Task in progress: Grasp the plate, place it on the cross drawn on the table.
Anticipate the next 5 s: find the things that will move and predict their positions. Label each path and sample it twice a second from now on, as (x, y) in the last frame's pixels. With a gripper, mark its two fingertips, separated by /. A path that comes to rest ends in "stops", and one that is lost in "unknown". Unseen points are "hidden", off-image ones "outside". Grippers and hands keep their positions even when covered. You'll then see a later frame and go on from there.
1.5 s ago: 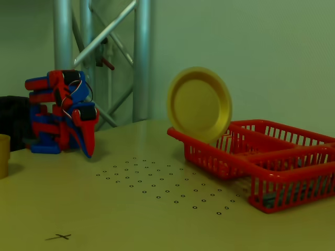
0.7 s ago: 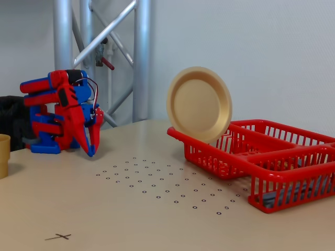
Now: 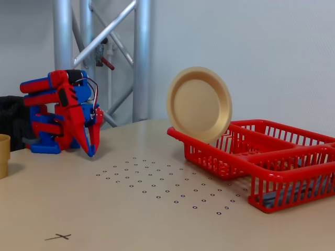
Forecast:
gold plate: (199, 105) (199, 105) (199, 105) (199, 105) (199, 105) (199, 105) (199, 105) (204, 104) (207, 102) (204, 92) (185, 77)
gripper: (90, 159)/(90, 159) (89, 159)/(89, 159) (108, 148)/(119, 143) (139, 112)/(149, 106) (155, 97)/(161, 96) (181, 98)/(181, 97) (193, 101)/(191, 100) (189, 103)/(189, 103) (189, 103)/(189, 103) (200, 75)/(200, 75) (188, 67)/(188, 67)

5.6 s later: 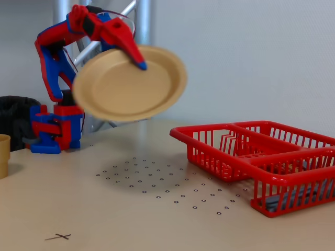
gold plate: (130, 84) (78, 153) (74, 183) (71, 205) (66, 226) (55, 241) stops
gripper: (143, 76)/(143, 76) (104, 134)/(105, 134) (102, 162)/(102, 162) (99, 197)/(99, 197) (89, 221)/(92, 221) (95, 196)/(98, 196) (140, 160)/(140, 160) (153, 127)/(153, 127) (134, 134)/(134, 134) (111, 148)/(111, 148) (109, 148)/(109, 148)

